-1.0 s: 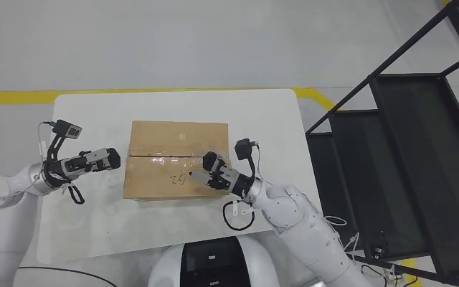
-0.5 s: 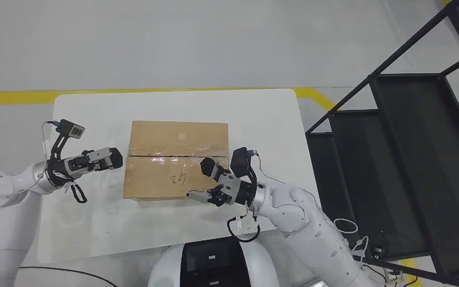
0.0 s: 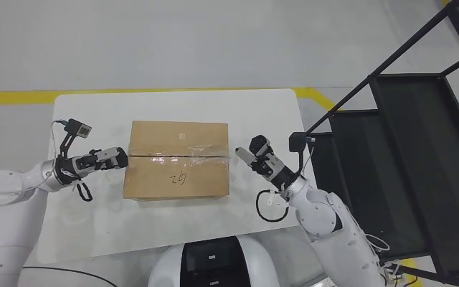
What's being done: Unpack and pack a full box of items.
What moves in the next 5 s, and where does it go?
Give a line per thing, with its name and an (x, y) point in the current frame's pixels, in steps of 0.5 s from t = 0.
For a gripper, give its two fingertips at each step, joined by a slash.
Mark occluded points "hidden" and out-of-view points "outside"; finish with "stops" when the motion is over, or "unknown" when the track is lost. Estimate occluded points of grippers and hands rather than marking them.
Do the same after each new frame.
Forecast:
cardboard box: (178, 161) (183, 162) (189, 163) (199, 166) (210, 169) (216, 170) stops
robot's left gripper: (130, 155)/(116, 151) (120, 140)/(115, 127) (149, 149)/(150, 131) (175, 152)/(184, 137) (155, 146)/(153, 130) (137, 147)/(126, 133) (134, 151)/(122, 139) (129, 154)/(116, 143) (126, 157)/(111, 147) (136, 159)/(122, 152) (159, 170)/(149, 175)
robot's right gripper: (236, 152)/(253, 140) (227, 161)/(241, 157) (264, 154)/(269, 152) (281, 154)/(282, 157) (279, 154)/(279, 158) (252, 166)/(250, 176) (226, 155)/(230, 165) (189, 166)/(200, 170) (167, 169)/(184, 166) (183, 189)/(189, 178) (257, 159)/(241, 155)

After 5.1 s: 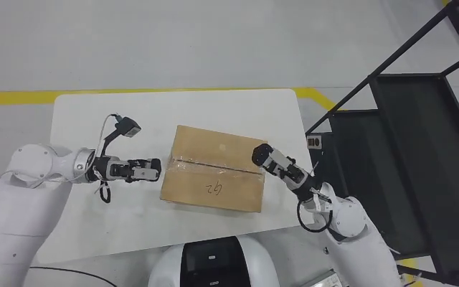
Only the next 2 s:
robot's left gripper: (165, 171)/(155, 175) (186, 159)/(185, 154) (184, 160)/(191, 155) (181, 163)/(179, 161) (161, 154)/(147, 152)
robot's right gripper: (274, 153)/(254, 150) (323, 141)/(294, 142) (320, 140)/(293, 142) stops

